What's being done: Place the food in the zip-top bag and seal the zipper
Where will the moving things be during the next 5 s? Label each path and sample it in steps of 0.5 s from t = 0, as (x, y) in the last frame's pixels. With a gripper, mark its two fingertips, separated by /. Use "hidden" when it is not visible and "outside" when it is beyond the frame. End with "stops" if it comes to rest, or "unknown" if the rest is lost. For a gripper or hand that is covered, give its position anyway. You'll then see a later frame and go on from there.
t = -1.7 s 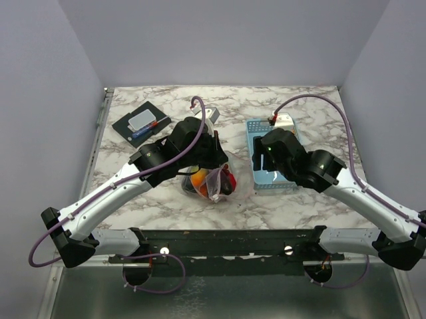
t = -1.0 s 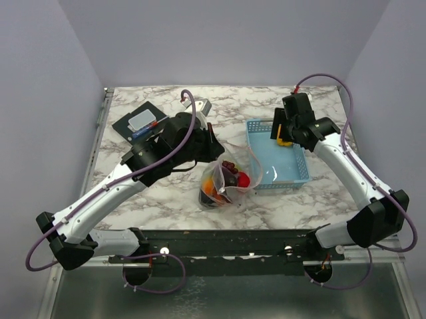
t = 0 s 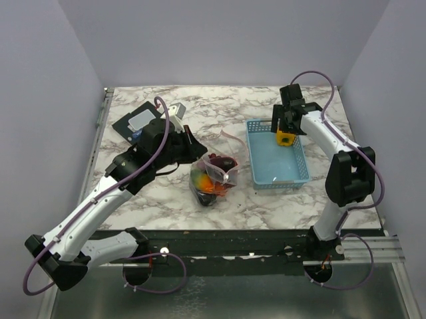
clear zip-top bag: (216, 170) (216, 171) (216, 171) (216, 171) (216, 171) (216, 172) (217, 172) (217, 172) (216, 173) (213, 174) (196, 181)
yellow bell pepper: (286, 138) (286, 138) (285, 137) (283, 136) (282, 134) (276, 129) (259, 122) (242, 139) (222, 155) (224, 152) (213, 169)
orange-green mango: (202, 180) (202, 181) (202, 181) (202, 181) (203, 181) (204, 181) (204, 181) (204, 181) (203, 181) (201, 183) (179, 181)
dark purple eggplant: (222, 164) (222, 165) (222, 165) (223, 165) (224, 165) (225, 165) (226, 165) (226, 166) (224, 167) (223, 169) (203, 183)
robot's right gripper: (277, 131)/(297, 133) (275, 134)/(293, 136) (276, 134)/(295, 136) (277, 133)/(293, 134) (278, 135)/(290, 136) (275, 122)/(288, 124) (259, 125)/(271, 122) (244, 143)/(253, 135) (225, 158)/(234, 148) (225, 155)/(235, 145) (215, 171)/(224, 160)

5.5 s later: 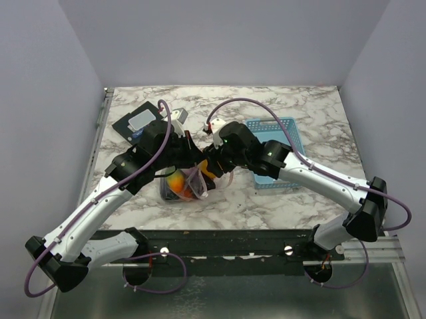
clear zip-top bag: (194, 179) (196, 179) (196, 178) (196, 178) (196, 177) (211, 170) (221, 164) (217, 162) (220, 161) (216, 160) (214, 159)
yellow bell pepper: (210, 167) (217, 170) (217, 173) (217, 173) (218, 173) (220, 162) (221, 154) (220, 154) (224, 155) (218, 154) (215, 152)
orange-green mango: (175, 180) (176, 179) (176, 179) (176, 179) (176, 179) (199, 184) (216, 187) hidden hidden (213, 187) (212, 185)
dark purple eggplant: (200, 181) (198, 180) (198, 180) (198, 180) (198, 180) (211, 176) (218, 172) stops
red round fruit: hidden hidden hidden hidden hidden hidden (228, 163) (211, 157) (210, 158) hidden hidden
robot's right gripper: (210, 167)/(220, 157) (207, 166)/(226, 152) (219, 157)/(238, 150) (229, 171)/(243, 170) (234, 175)/(241, 176) (230, 155)/(230, 155) (230, 145)/(230, 145) (236, 147)/(236, 147) (234, 138)/(234, 138) (222, 136)/(222, 136) (214, 135)/(214, 135)

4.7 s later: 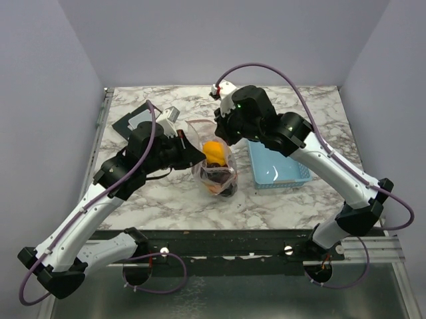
clear zip-top bag: (214, 159) (214, 158) (214, 158) (214, 158) (214, 158) (214, 158) (214, 158) (217, 162) (225, 177) (226, 199) (223, 202)
yellow bell pepper: (214, 153) (216, 151) (217, 150) (218, 149) (218, 149) (217, 149) (217, 149) (216, 151) (216, 161) (212, 183) (204, 185)
orange-green mango: (213, 187) (211, 185) (209, 183) (208, 181) (208, 181) (208, 182) (207, 182) (213, 187) (229, 203) (238, 224) (234, 221)
dark purple eggplant: (216, 173) (214, 172) (213, 171) (212, 170) (212, 170) (212, 170) (211, 171) (211, 174) (214, 188) (217, 208) (212, 209)
purple grape bunch: (224, 177) (223, 177) (221, 176) (220, 175) (220, 175) (219, 175) (219, 174) (223, 178) (231, 188) (235, 205) (232, 203)
red round fruit: hidden hidden hidden hidden hidden hidden hidden hidden (232, 175) (230, 190) (224, 191)
robot's left gripper: (206, 156)/(206, 156) (204, 159)/(204, 159) (204, 155)/(204, 155) (205, 154)/(205, 154) (205, 154)/(205, 154) (205, 154)/(205, 154) (204, 154)/(204, 154) (198, 149)/(205, 146) (188, 126)/(200, 125) (212, 135)/(221, 145) (228, 165)/(227, 182)
robot's right gripper: (216, 133)/(216, 133) (213, 140)/(213, 140) (217, 146)/(228, 134) (234, 168)/(246, 155) (229, 171)/(239, 159) (223, 171)/(230, 162) (225, 164)/(225, 164) (229, 159)/(229, 158) (231, 163)/(231, 163) (231, 178)/(231, 177) (226, 180)/(226, 180)

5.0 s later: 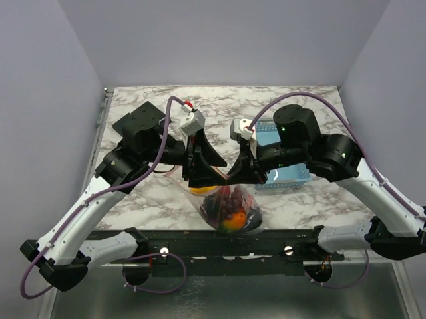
clear zip-top bag: (223, 202) (223, 206) (220, 207) (221, 203) (222, 199) (220, 196) (218, 195) (217, 198) stops
yellow bell pepper: (204, 185) (202, 191) (199, 198) (201, 198) (201, 193) (198, 190) (194, 190) (192, 194) stops
orange-green mango: (234, 221) (235, 223) (239, 220) (243, 215) (242, 214) (238, 212) (234, 211) (233, 215) stops
purple grape bunch: (232, 203) (232, 206) (234, 203) (238, 198) (237, 195) (233, 193) (230, 192) (229, 196) stops
red round fruit: (224, 191) (223, 194) (221, 197) (222, 193) (222, 188) (219, 186) (215, 185) (214, 187) stops
robot's left gripper: (228, 165)/(227, 181) (230, 177)/(228, 192) (227, 184)/(227, 188) (223, 179)/(224, 188) (223, 171)/(226, 185) (226, 176)/(226, 177) (225, 177)/(225, 177) (222, 178)/(222, 178) stops
robot's right gripper: (226, 180)/(226, 179) (226, 181)/(226, 181) (227, 182)/(227, 182) (229, 177)/(229, 177) (228, 174)/(229, 173) (225, 170)/(225, 170) (225, 172)/(225, 170) (236, 183)/(238, 168) (229, 182)/(231, 168) (223, 180)/(225, 171) (222, 177)/(222, 175)

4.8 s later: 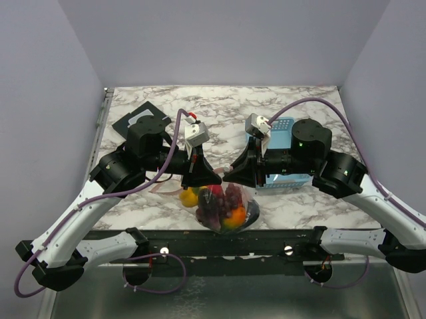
clear zip-top bag: (218, 200) (218, 199) (226, 204) (224, 208) (227, 209) (227, 209) (225, 209) (230, 205) (235, 202) (242, 197) (248, 190)
yellow bell pepper: (192, 196) (192, 195) (200, 196) (201, 201) (203, 201) (203, 200) (201, 201) (206, 197) (212, 193) (218, 190) (221, 187)
orange-green mango: (234, 218) (233, 216) (239, 220) (243, 220) (245, 224) (244, 224) (243, 223) (248, 220) (254, 216) (260, 211) (266, 205)
dark purple eggplant: (208, 208) (208, 206) (213, 209) (216, 214) (216, 216) (216, 216) (215, 216) (221, 212) (226, 208) (233, 203) (239, 196)
purple grape bunch: (230, 199) (230, 197) (234, 202) (235, 205) (237, 207) (236, 207) (235, 207) (241, 203) (246, 200) (253, 195) (260, 186)
red round fruit: (215, 191) (215, 189) (222, 192) (221, 195) (224, 196) (223, 196) (221, 197) (226, 193) (232, 189) (238, 185) (242, 179)
robot's left gripper: (222, 181)/(222, 181) (222, 181)/(222, 181) (223, 174)/(224, 183) (224, 165)/(226, 180) (228, 164)/(229, 178) (230, 171)/(230, 179) (230, 175)/(230, 178) stops
robot's right gripper: (223, 178)/(223, 173) (222, 177)/(222, 177) (224, 180)/(224, 180) (226, 186)/(226, 186) (226, 187)/(226, 187) (225, 186)/(225, 186) (224, 186)/(224, 186) (224, 185)/(224, 185) (232, 179)/(232, 179) (243, 169)/(243, 169) (253, 157)/(253, 157)

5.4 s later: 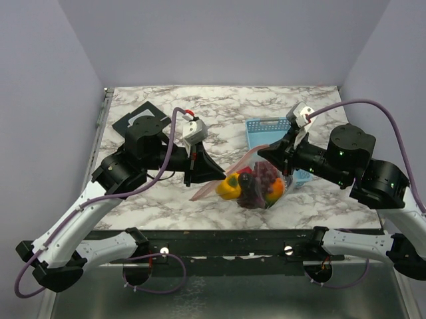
clear zip-top bag: (251, 181) (254, 172) (261, 164) (263, 163) (260, 153) (240, 142) (226, 121) (213, 100) (210, 125) (210, 144) (211, 156)
yellow bell pepper: (229, 186) (234, 177) (240, 169) (240, 164) (248, 126) (218, 119) (207, 101) (195, 83) (193, 125) (193, 154) (194, 166)
orange-green mango: (274, 190) (280, 181) (284, 173) (285, 172) (254, 172) (242, 160) (228, 138) (215, 116) hidden hidden (212, 135)
dark purple eggplant: (248, 189) (255, 178) (262, 169) (262, 166) (244, 140) (222, 135) (210, 116) (198, 97) hidden hidden (208, 167)
purple grape bunch: (265, 176) (268, 167) (274, 159) (275, 158) (257, 154) (240, 143) (226, 123) (212, 104) (210, 126) (211, 144) (215, 155)
red round fruit: (246, 173) (249, 166) (254, 158) (254, 153) (264, 142) (239, 129) hidden hidden (199, 128) (200, 136) (202, 147)
robot's left gripper: (226, 176)/(226, 176) (219, 179)/(219, 179) (211, 180)/(211, 180) (206, 174)/(210, 183) (182, 150)/(202, 167) (168, 158)/(191, 169) (166, 165)/(188, 174) (161, 168)/(182, 176) (162, 168)/(183, 176) (160, 167)/(181, 174) (158, 164)/(180, 170)
robot's right gripper: (260, 148)/(260, 148) (270, 136)/(270, 136) (279, 126)/(279, 126) (278, 125)/(278, 125) (262, 118)/(262, 118) (240, 102)/(240, 102) (210, 81)/(210, 81) (202, 72)/(202, 72) (202, 142)/(202, 142) (208, 154)/(208, 154) (213, 172)/(218, 164)

